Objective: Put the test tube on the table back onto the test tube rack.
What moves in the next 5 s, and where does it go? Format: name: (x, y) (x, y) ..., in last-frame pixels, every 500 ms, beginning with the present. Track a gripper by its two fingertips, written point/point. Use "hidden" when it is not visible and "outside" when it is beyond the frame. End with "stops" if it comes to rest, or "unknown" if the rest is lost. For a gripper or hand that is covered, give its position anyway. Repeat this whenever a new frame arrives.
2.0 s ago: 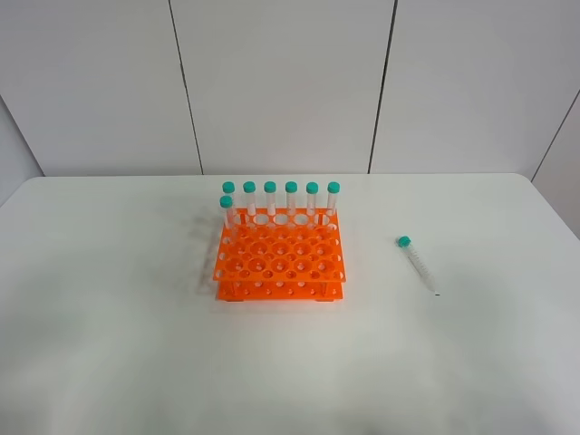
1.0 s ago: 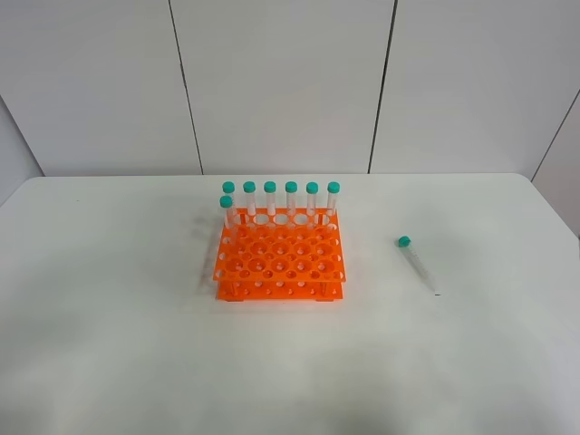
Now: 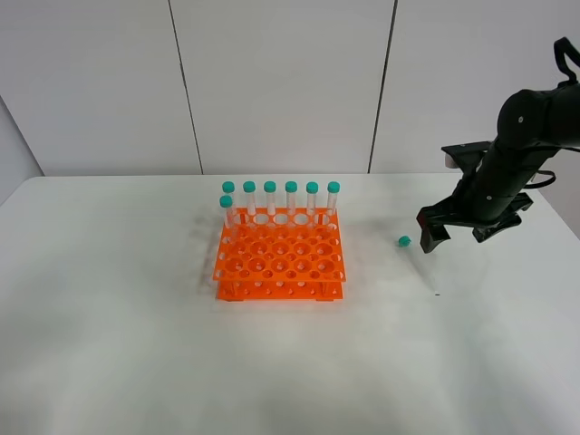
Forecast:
clear test tube with green cap: (418, 265) (418, 265) (418, 265) (418, 265) (418, 265) (418, 265) (418, 265) (418, 265) (418, 264) (453, 199) (469, 209)
right gripper: (427, 252)/(479, 242) (410, 258)/(459, 250) (407, 257)/(456, 249) (403, 261)/(453, 254) (400, 265)/(449, 260) (398, 267)/(448, 263) (398, 267)/(448, 263) (408, 273)/(440, 269) (417, 274)/(430, 271) (448, 217)/(461, 214) (465, 232)/(472, 225)

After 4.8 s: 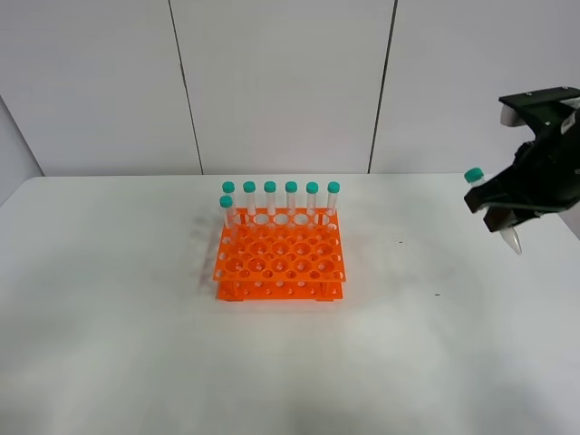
clear test tube with green cap: (496, 211) (412, 207) (325, 232) (289, 240) (288, 239) (281, 230) (279, 234) stops
left gripper: outside outside outside outside (157, 123)/(140, 152) (228, 153)/(205, 176) (274, 185)/(248, 203) (274, 192)/(259, 203) (270, 193)/(263, 200) stops
right gripper: (490, 230)/(503, 226) (411, 236)/(405, 224) (328, 257)/(321, 246) (293, 265)/(284, 254) (291, 264)/(283, 252) (284, 254)/(275, 242) (281, 259)/(273, 247) (281, 260)/(273, 248) (282, 260)/(274, 248) (287, 266)/(277, 254) (340, 232)/(332, 219)

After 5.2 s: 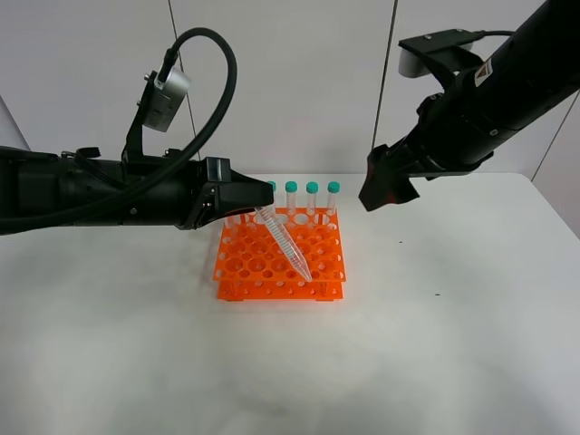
clear test tube with green cap: (281, 237) (281, 237) (281, 237) (281, 237) (282, 237) (282, 237) (278, 215) (258, 191) (202, 177) (177, 153) (212, 173)
left gripper: (272, 193)/(265, 200) (272, 193)/(265, 200) (272, 193)/(265, 200) (272, 193)/(265, 200) (273, 193)/(265, 200) (273, 193)/(266, 200) (264, 166)/(256, 176) (242, 140)/(235, 150) (197, 145)/(193, 141) (180, 156)/(180, 126) (224, 169)/(219, 146)
right gripper: (368, 209)/(362, 198) (439, 215)/(487, 204) (475, 239)/(546, 227) outside outside outside outside outside outside outside outside

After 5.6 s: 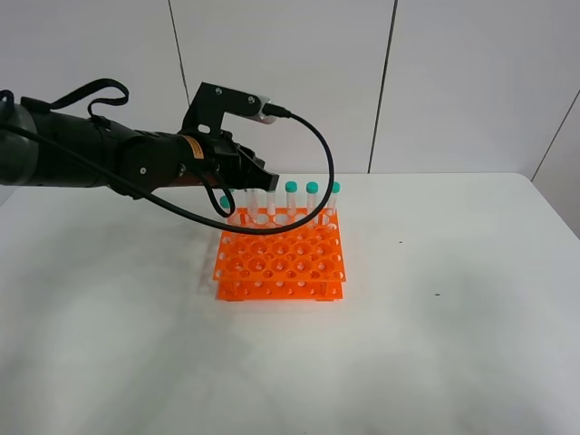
clear test tube with green cap: (252, 196) (251, 205) (251, 214) (252, 224) (254, 229) (255, 229) (253, 226) stops
left gripper: (274, 183)/(263, 168) (272, 192)/(261, 177) (273, 203)/(261, 187) (273, 216)/(262, 198) (274, 223)/(263, 204) (275, 222)/(264, 203) (270, 187)/(262, 170) (218, 177)/(234, 164) (147, 199)/(185, 202) (102, 215)/(143, 217) (57, 231)/(101, 230)

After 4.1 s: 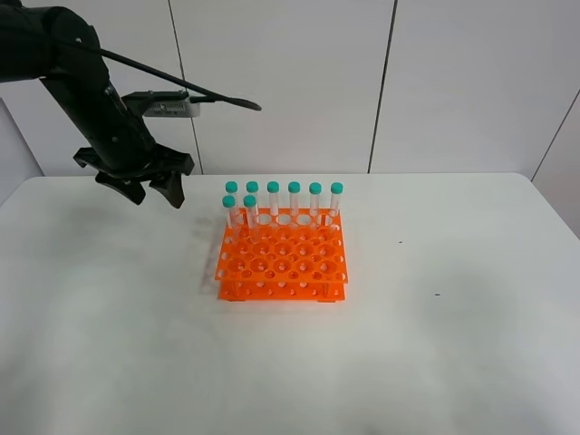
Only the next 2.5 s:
left gripper: (139, 204)/(178, 208) (95, 217)/(136, 218) (47, 237)/(93, 237) (11, 260)/(64, 260) outside outside

